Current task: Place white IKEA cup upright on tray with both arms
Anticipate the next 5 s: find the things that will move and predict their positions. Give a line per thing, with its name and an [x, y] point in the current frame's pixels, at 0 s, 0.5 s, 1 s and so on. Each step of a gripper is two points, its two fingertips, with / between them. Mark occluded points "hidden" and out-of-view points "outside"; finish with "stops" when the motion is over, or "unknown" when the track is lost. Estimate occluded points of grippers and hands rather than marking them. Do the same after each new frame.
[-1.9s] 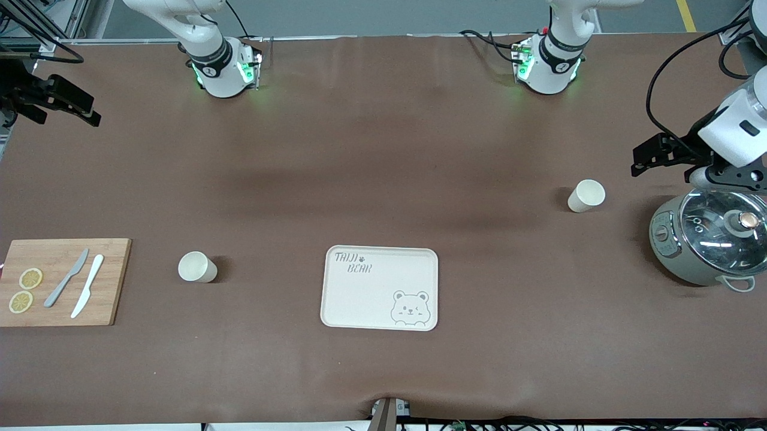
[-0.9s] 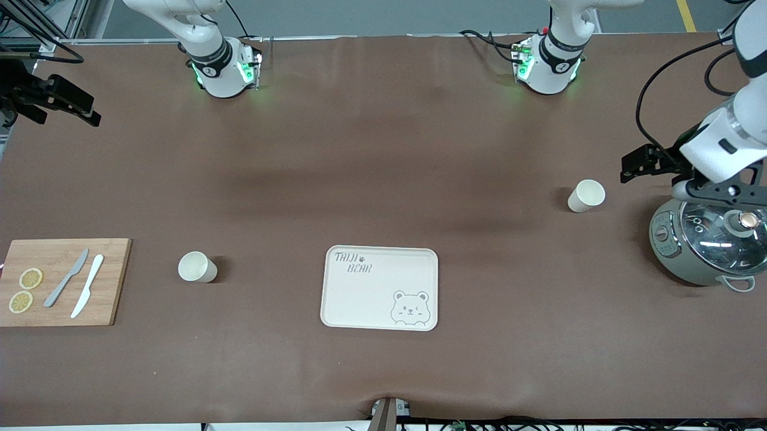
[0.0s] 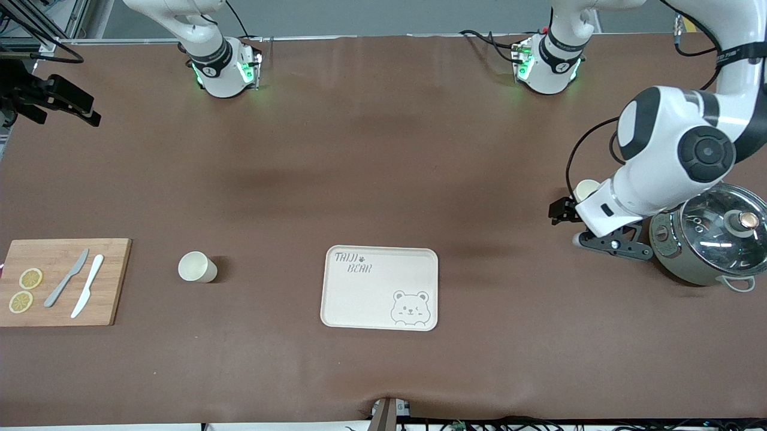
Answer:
robot's left gripper: [555, 222]/[595, 231] [548, 223]/[584, 230] [576, 214]/[612, 220] [601, 207]/[637, 212] [595, 202]/[629, 207] [601, 198]/[634, 203] [598, 194]/[631, 199] [595, 194]/[627, 199] [592, 196]/[622, 201] [603, 201]/[609, 202] [606, 202]/[608, 202]
robot's right gripper: [49, 120]/[98, 122] [49, 120]/[98, 122] [49, 120]/[98, 122] [68, 134]/[123, 135] [39, 140]/[93, 144] [33, 143]/[80, 147] [36, 144]/[81, 148] [37, 147]/[82, 151] [42, 150]/[89, 154] [48, 157]/[97, 161] [49, 157]/[98, 161]

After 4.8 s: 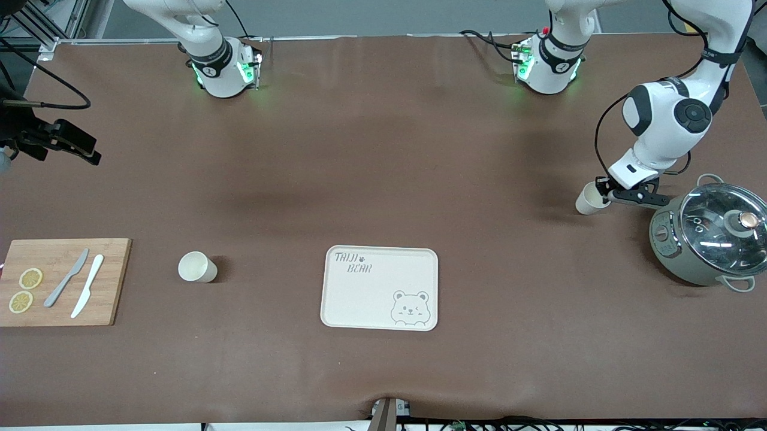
white cup: [593, 198] [582, 207] [569, 215] [540, 218] [512, 221] [473, 234] [447, 244] [430, 251] [422, 258] [416, 266] [413, 270]
robot's left gripper: [606, 202]/[608, 202] [606, 204]/[608, 205] [580, 218]/[582, 219] [555, 219]/[557, 219] [524, 224]/[526, 224] [485, 237]/[487, 237] [454, 245]/[456, 245] [438, 252]/[440, 252] [434, 260]/[435, 260] [427, 268]/[429, 268] [425, 273]/[427, 273]
robot's right gripper: [48, 157]/[98, 161] [51, 157]/[100, 161] [52, 157]/[101, 160] [57, 163]/[106, 167] [91, 198]/[134, 200] [114, 221]/[154, 224] [127, 243]/[164, 245] [140, 260]/[174, 263] [143, 266]/[176, 269] [150, 272]/[183, 275] [155, 271]/[187, 273]

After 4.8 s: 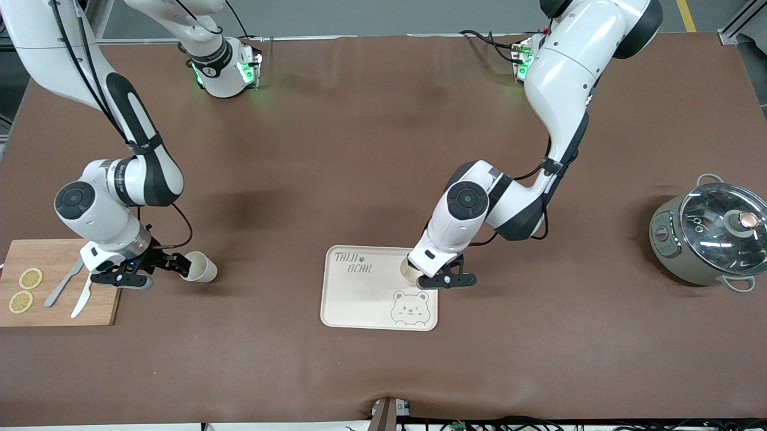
white cup: [197, 267] [196, 268] [196, 270] [195, 271] [194, 272] [193, 273] [190, 271] [197, 260] [231, 251] [281, 251] [323, 266]
robot's left gripper: [426, 272]/[428, 272] [425, 273]/[426, 273] [424, 273]/[425, 273] [417, 273]/[427, 273] [411, 273]/[432, 273] [410, 275]/[433, 274] [414, 273]/[439, 272] [434, 258]/[473, 257] [479, 250]/[521, 251] [558, 261]/[603, 264] [586, 263]/[631, 264]
robot's right gripper: [153, 272]/[185, 274] [158, 271]/[189, 274] [164, 272]/[189, 274] [175, 274]/[183, 274] [181, 275]/[182, 275] [181, 275]/[182, 275] [178, 274]/[179, 274] [178, 259]/[180, 259] [222, 246]/[224, 247] [271, 247]/[272, 247] [314, 259]/[315, 260]

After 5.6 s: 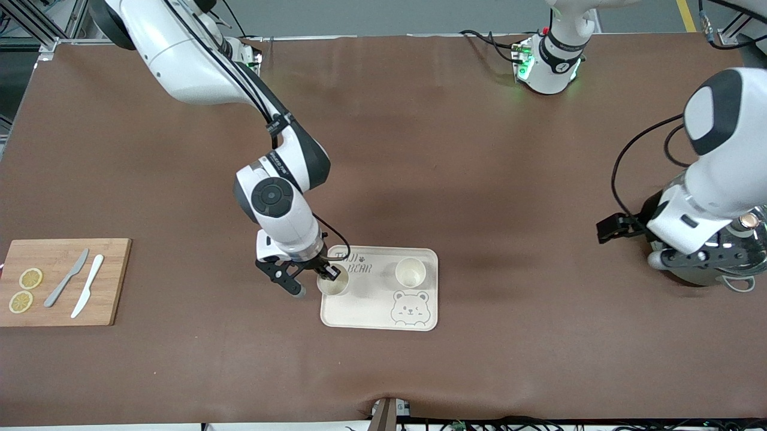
white cup: [333, 280] [344, 279] [348, 279] stops
robot's left gripper: [601, 240]/[645, 239] [639, 211]/[684, 211] [646, 187]/[694, 188] [661, 172]/[710, 172] [651, 163]/[700, 166] stops
robot's right gripper: [325, 274]/[326, 275] [338, 275]/[340, 276] [338, 275]/[340, 276] [339, 275]/[341, 275] [338, 275]/[342, 277] [328, 269]/[351, 284] [321, 268]/[348, 286] [269, 227]/[305, 243] [141, 186]/[188, 193] [78, 170]/[126, 174] [65, 170]/[112, 173]

